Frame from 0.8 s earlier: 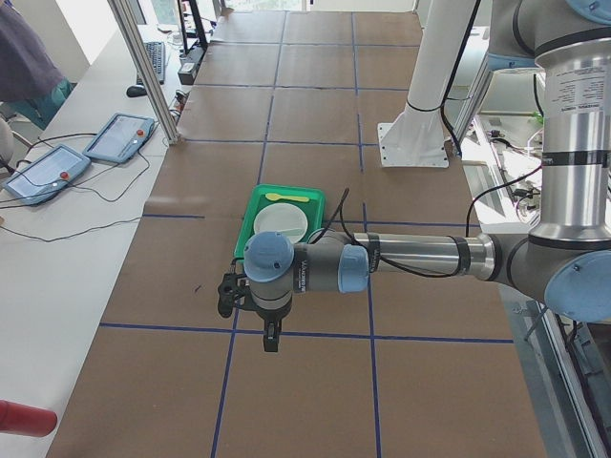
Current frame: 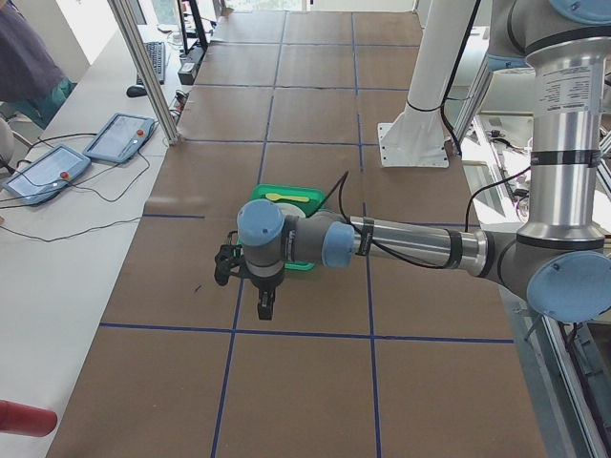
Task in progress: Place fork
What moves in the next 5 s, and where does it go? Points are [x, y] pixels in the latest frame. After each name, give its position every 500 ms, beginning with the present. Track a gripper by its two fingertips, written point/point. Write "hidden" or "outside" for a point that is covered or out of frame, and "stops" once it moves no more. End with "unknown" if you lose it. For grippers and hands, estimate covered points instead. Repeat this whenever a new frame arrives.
black robot gripper: [264, 320]/[265, 315] [268, 287]/[269, 283] [271, 255]/[272, 251] [276, 231]/[277, 227] [284, 240]/[285, 236] [284, 239]/[285, 235] [285, 238]/[285, 234] [285, 237]/[286, 233] [285, 234]/[286, 232] [284, 240]/[285, 237] [283, 246]/[284, 243]

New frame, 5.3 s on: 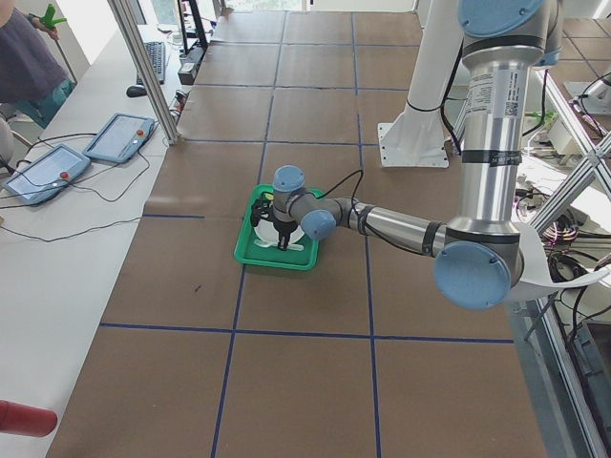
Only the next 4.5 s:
black robot gripper: [282, 250]/[284, 247] [270, 255]/[272, 252] [259, 260]/[261, 256] [247, 266]/[250, 261] [243, 295]/[245, 291] [252, 315]/[254, 310] [265, 331]/[267, 326] [278, 347]/[280, 342] [281, 353]/[283, 348] [281, 353]/[283, 348]

